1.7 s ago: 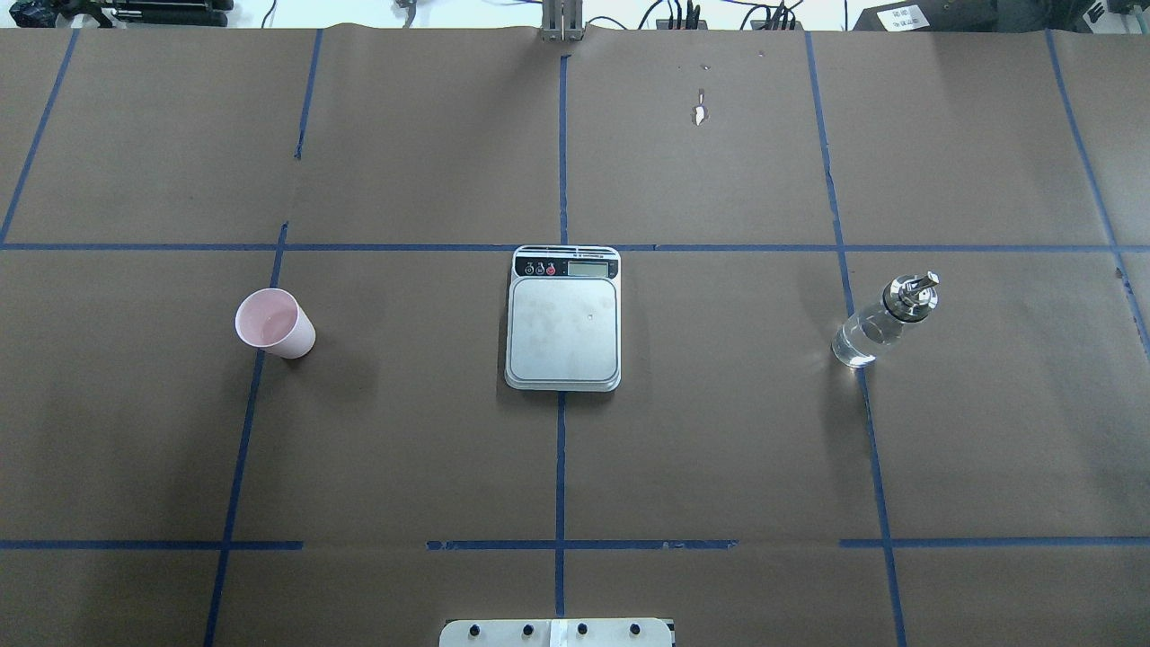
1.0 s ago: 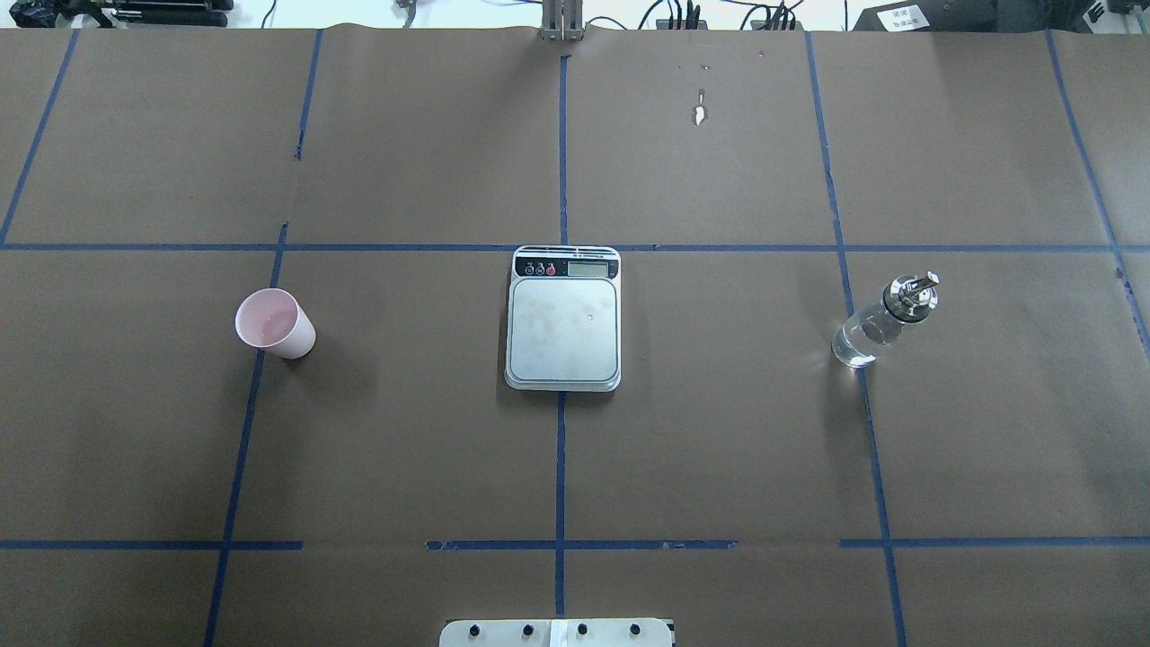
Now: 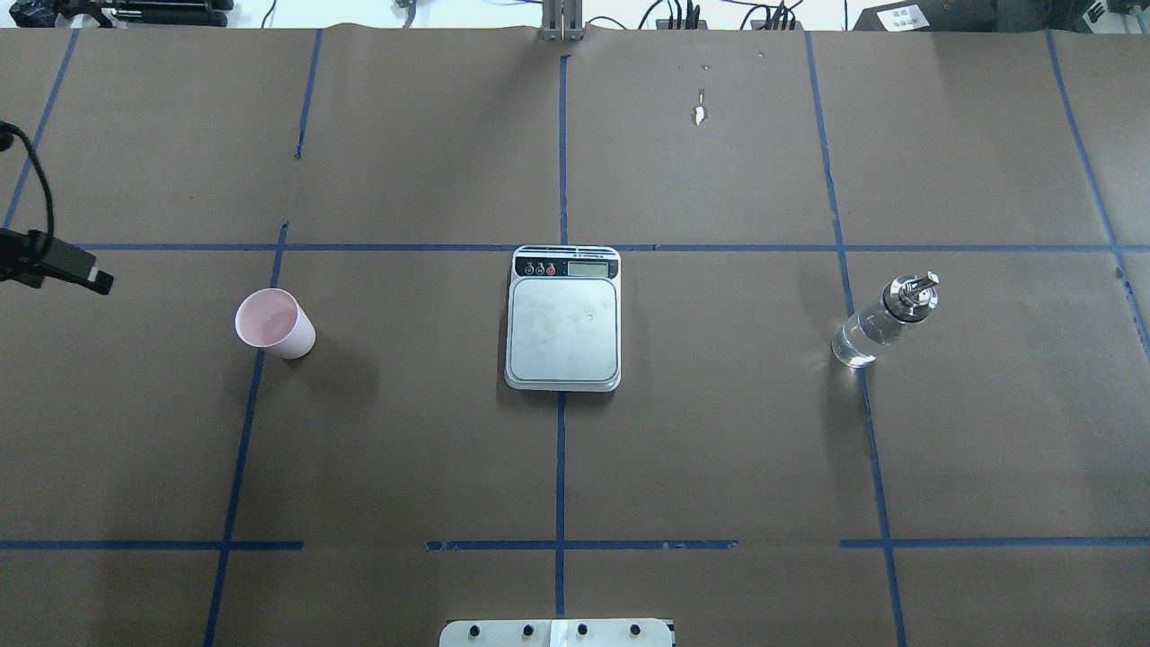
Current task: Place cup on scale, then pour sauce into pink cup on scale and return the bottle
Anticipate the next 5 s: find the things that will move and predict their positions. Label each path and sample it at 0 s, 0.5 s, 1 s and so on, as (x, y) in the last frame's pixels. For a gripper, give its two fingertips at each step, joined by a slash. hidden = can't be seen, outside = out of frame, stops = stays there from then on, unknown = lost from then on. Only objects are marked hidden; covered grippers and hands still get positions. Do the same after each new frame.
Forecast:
pink cup: (275, 323) (275, 323) (275, 323) (276, 323) (281, 321) (310, 314) (409, 310) (507, 306) (561, 303) stops
robot's left gripper: (31, 278)/(92, 285) (167, 296)/(231, 301) (196, 302)/(258, 307) (217, 314)/(271, 320) (258, 325)/(261, 326) (324, 271)/(326, 270) (483, 270)/(485, 270) (525, 293)/(527, 293) (531, 307)/(533, 307) (513, 309)/(557, 306) (471, 288)/(528, 282)
robot's right gripper: outside outside outside outside outside outside outside outside outside outside (1111, 285)/outside

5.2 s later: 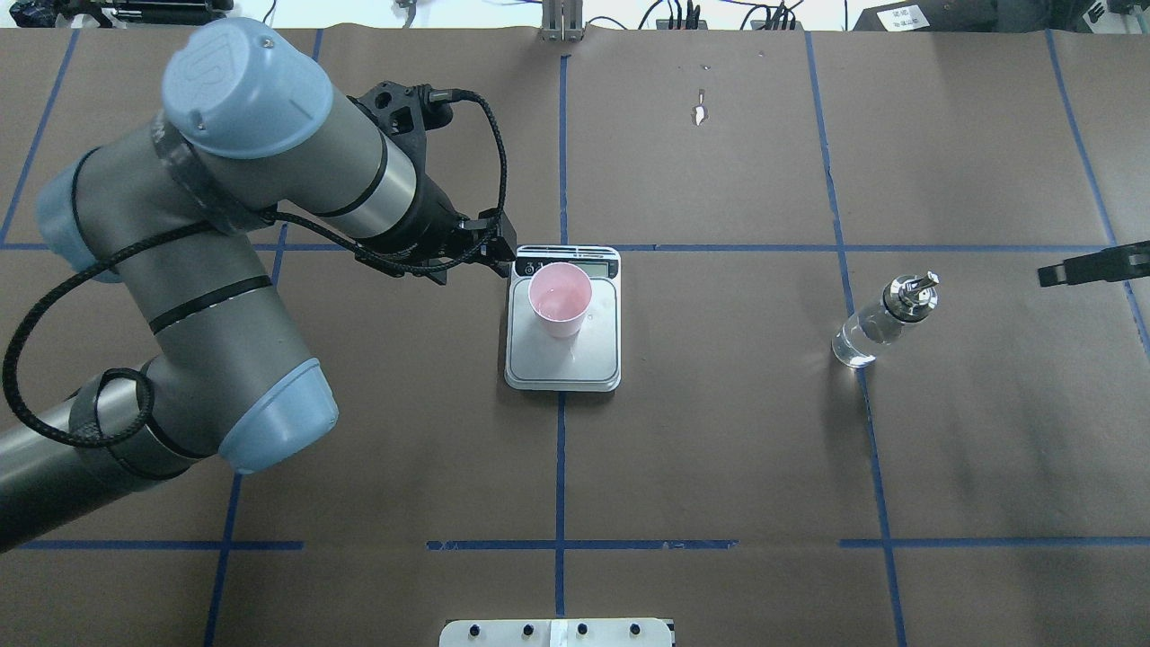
robot's left gripper: (450, 277)/(508, 270) (424, 251)/(481, 243) (418, 242)/(476, 233) (416, 238)/(474, 228) (410, 228)/(468, 218) (404, 220)/(465, 209) (403, 219)/(464, 208) (399, 219)/(465, 207) (372, 211)/(443, 197) (273, 165)/(345, 162) (232, 153)/(304, 155)
robot's right gripper: (1047, 280)/(1099, 272) (925, 330)/(974, 325) (888, 390)/(938, 381) (866, 394)/(921, 385) (850, 385)/(912, 378) (857, 368)/(922, 365) (864, 356)/(933, 354) (849, 354)/(916, 351) (839, 348)/(907, 345) stops

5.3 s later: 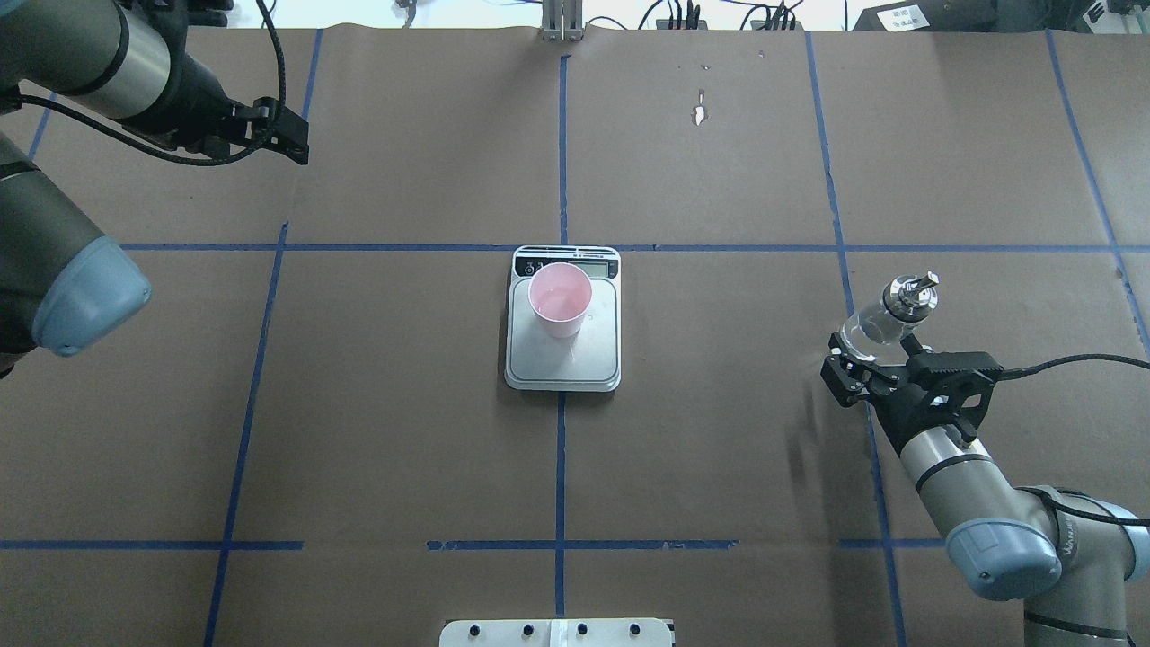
clear glass bottle with metal spout: (882, 322) (882, 322) (881, 317) (879, 311) (871, 295) (783, 265) (745, 250) (709, 236) (683, 234) (672, 235) (664, 234)
robot's left gripper: (231, 153)/(303, 155) (231, 152)/(304, 154) (231, 152)/(303, 154) (226, 152)/(300, 154) (205, 145)/(280, 149) (117, 120)/(194, 133) (103, 122)/(181, 136) (85, 126)/(163, 143) (22, 115)/(100, 143) outside/(72, 142) outside/(71, 143)
robot's right gripper: (836, 337)/(903, 335) (835, 334)/(901, 332) (839, 325)/(903, 324) (836, 310)/(883, 309) (820, 286)/(870, 278) (751, 275)/(802, 262) (698, 260)/(748, 245) (678, 252)/(728, 233) (678, 256)/(721, 230) (674, 252)/(710, 221) (670, 242)/(698, 210)

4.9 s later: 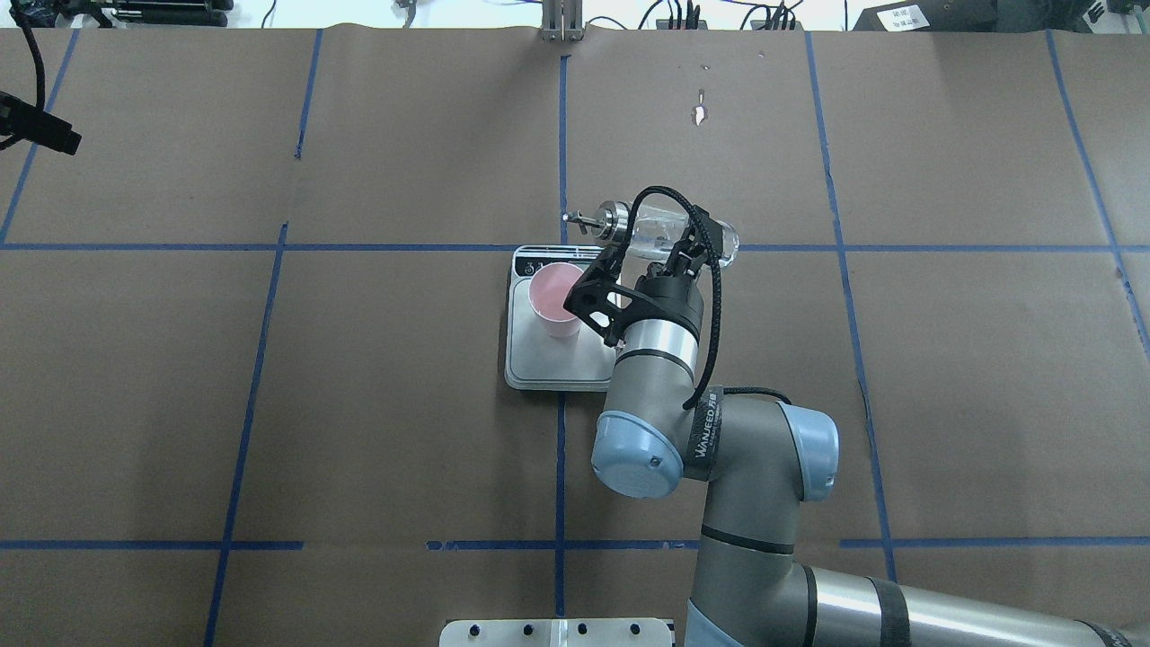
clear glass bottle with metal spout: (663, 234) (668, 234) (674, 235) (677, 230) (679, 228) (681, 226) (683, 223) (683, 224) (683, 225) (681, 225) (690, 230)
robot's right gripper: (669, 243)/(698, 211) (677, 239)/(701, 205) (689, 238)/(706, 204) (693, 232)/(704, 197) (698, 227)/(703, 192) (702, 222)/(703, 187) (705, 219)/(703, 186) (706, 221)/(702, 188) (704, 221)/(701, 188) (706, 221)/(705, 187) (706, 228)/(715, 195)

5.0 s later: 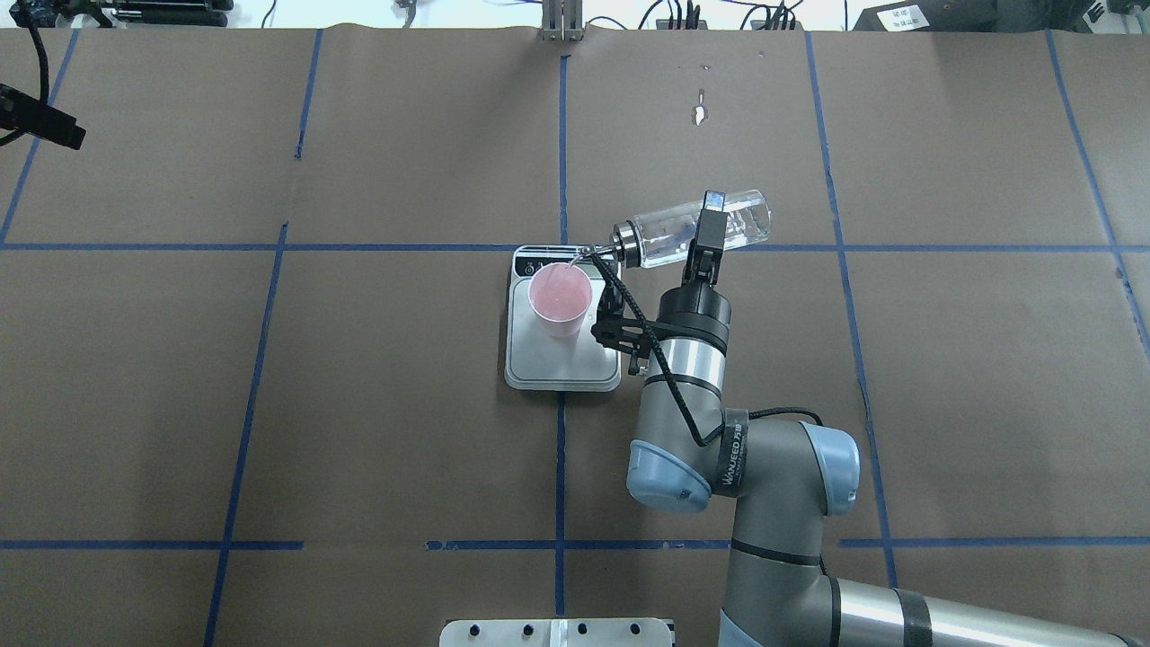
clear glass bottle with metal spout: (690, 230) (693, 245) (680, 256) (696, 263) (744, 269) (776, 266) (785, 257) (805, 258) (835, 267) (864, 275) (865, 276)
robot's right gripper: (706, 228)/(716, 196) (706, 244)/(724, 213) (685, 261)/(715, 229) (681, 272)/(722, 246) (712, 272)/(759, 253) (749, 270)/(797, 253) (760, 263)/(809, 249) (790, 273)/(837, 266) (817, 278)/(863, 276) (825, 281)/(871, 279) (828, 280)/(874, 278)

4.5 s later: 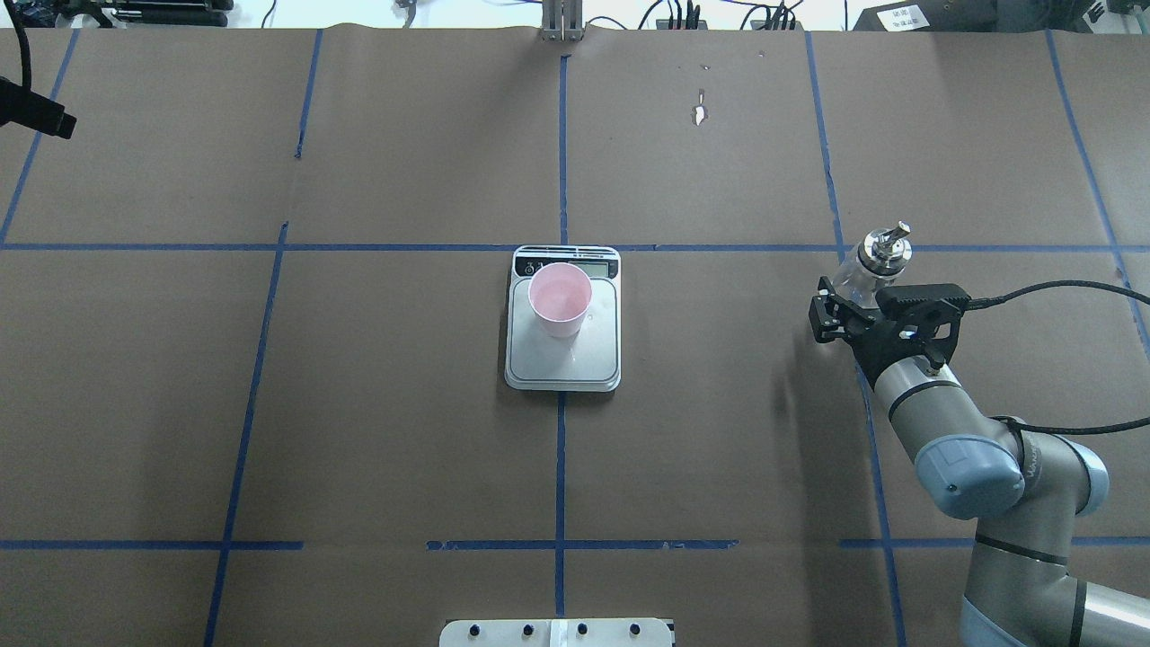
clear glass bottle with metal spout: (864, 275) (865, 276) (866, 277) (867, 277) (868, 278) (864, 286) (872, 295) stops
robot's right gripper: (825, 281)/(871, 279) (828, 280)/(874, 278) (830, 281)/(876, 280) (831, 282)/(877, 281) (831, 283)/(876, 282) (822, 286)/(888, 286) (842, 301)/(906, 300) (840, 310)/(903, 309) (832, 335)/(895, 332) (874, 376)/(937, 369) (928, 418)/(989, 407)

